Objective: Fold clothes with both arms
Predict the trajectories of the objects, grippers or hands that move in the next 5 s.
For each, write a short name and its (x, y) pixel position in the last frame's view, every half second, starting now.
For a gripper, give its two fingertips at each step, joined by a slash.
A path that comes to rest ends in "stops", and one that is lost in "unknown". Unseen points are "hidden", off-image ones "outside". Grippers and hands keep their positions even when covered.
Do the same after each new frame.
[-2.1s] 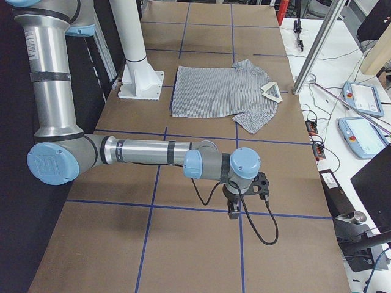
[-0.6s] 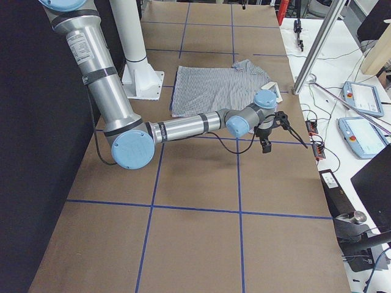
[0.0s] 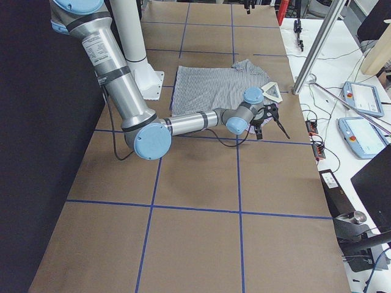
robot's left gripper: (253, 10)/(249, 15) (253, 11)/(249, 16) (253, 11)/(249, 16) (253, 11)/(249, 16) (253, 11)/(249, 15) (253, 11)/(249, 15) (253, 10)/(249, 15) (253, 10)/(249, 15) (253, 10)/(250, 15) (254, 11)/(252, 15) (250, 26)/(251, 31)
robot's right gripper: (256, 124)/(259, 138) (255, 123)/(259, 136) (252, 125)/(256, 137) (253, 128)/(256, 135) (254, 132)/(254, 132) (254, 122)/(254, 122) (252, 107)/(252, 107) (262, 96)/(262, 97) (262, 95)/(262, 96) (259, 91)/(264, 100) (254, 86)/(256, 97)

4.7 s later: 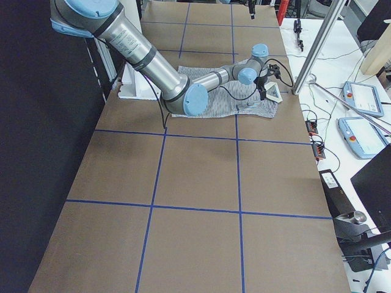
robot's left gripper: (254, 16)/(253, 20) (245, 38)/(247, 44) (244, 50)/(247, 57) (246, 55)/(249, 61) (247, 56)/(249, 63) (247, 59)/(249, 63) (248, 61)/(248, 61) (248, 60)/(248, 60) (248, 70)/(248, 70) (250, 76)/(250, 76) (251, 77)/(252, 77)
robot's right gripper: (258, 89)/(262, 100) (249, 87)/(251, 98) (244, 91)/(247, 103) stops

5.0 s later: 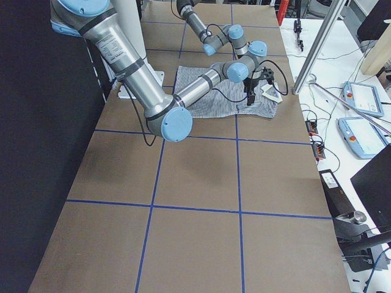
robot's left gripper: (251, 77)/(252, 77) (250, 75)/(254, 78) (238, 66)/(241, 71) (227, 48)/(228, 53) (225, 44)/(226, 49) (225, 43)/(225, 48) (225, 43)/(225, 47) (225, 43)/(225, 47) (225, 43)/(225, 47) (224, 43)/(225, 48) (216, 44)/(218, 49)
robot's right gripper: (246, 93)/(248, 105) (246, 93)/(249, 105) (233, 100)/(234, 112) (202, 106)/(200, 119) (182, 109)/(179, 121) (177, 106)/(174, 117) (178, 107)/(174, 117) (177, 110)/(174, 119) (176, 114)/(175, 116) (178, 111)/(178, 112) (183, 104)/(183, 104)

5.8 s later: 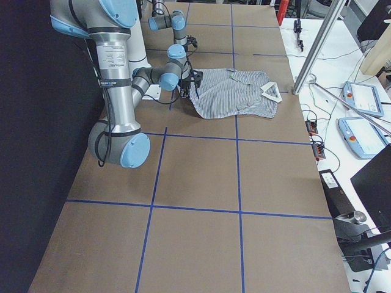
striped polo shirt: (227, 93) (227, 93) (227, 93) (227, 93) (223, 91) (217, 88) (211, 86) (214, 88) (223, 89) (228, 90) (231, 90)
robot's left gripper: (183, 62)/(187, 69) (178, 65)/(182, 71) (178, 67)/(181, 72) (179, 70)/(179, 70) (180, 66)/(180, 66) (178, 58)/(178, 58) (168, 51)/(168, 52) (170, 50)/(170, 50) (197, 47)/(197, 47) (219, 49)/(219, 49) (239, 53)/(239, 53)
robot's right gripper: (188, 97)/(188, 98) (189, 97)/(188, 97) (189, 97)/(188, 97) (189, 97)/(188, 97) (188, 97)/(188, 97) (178, 92)/(178, 93) (162, 86)/(162, 86) (172, 85)/(172, 85) (205, 93)/(205, 94) (233, 99)/(233, 100) (244, 105)/(244, 105)

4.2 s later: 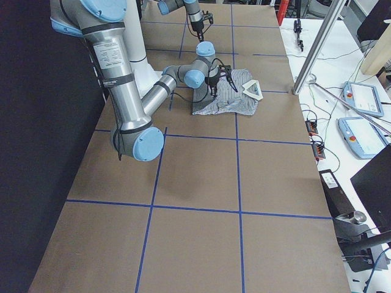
robot's left gripper: (204, 48)/(204, 48) (227, 50)/(227, 50) (241, 56)/(241, 56) (242, 59)/(242, 59) (243, 60)/(243, 60) (243, 58)/(245, 61) (242, 55)/(245, 61) (242, 53)/(245, 58) (241, 50)/(244, 55) stops
robot's right gripper: (216, 96)/(216, 96) (237, 101)/(238, 102) (246, 105)/(246, 106) (251, 106)/(251, 106) (252, 103)/(252, 104) (251, 103)/(252, 108) (247, 99)/(249, 111) (229, 101)/(228, 114) (215, 104)/(212, 116) (212, 106)/(209, 118) (213, 107)/(210, 118)

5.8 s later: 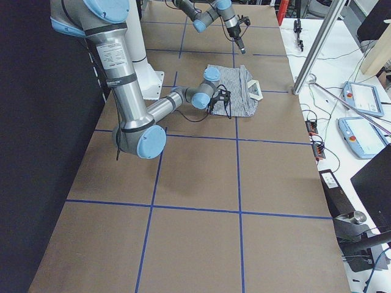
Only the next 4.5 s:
striped polo shirt: (233, 91) (218, 98) (202, 105) (198, 107) (195, 108) stops
robot's left gripper: (241, 50)/(244, 54) (240, 49)/(243, 53) (238, 48)/(241, 52) (233, 50)/(236, 54) (219, 56)/(222, 60) (198, 69)/(204, 74) (196, 73)/(203, 78) (196, 73)/(202, 79) (195, 74)/(200, 80) (196, 77)/(198, 80)
robot's right gripper: (211, 112)/(211, 113) (198, 118)/(198, 118) (168, 119)/(168, 119) (157, 111)/(155, 116) (175, 98)/(171, 111) (196, 91)/(193, 104) (202, 87)/(199, 101) stops

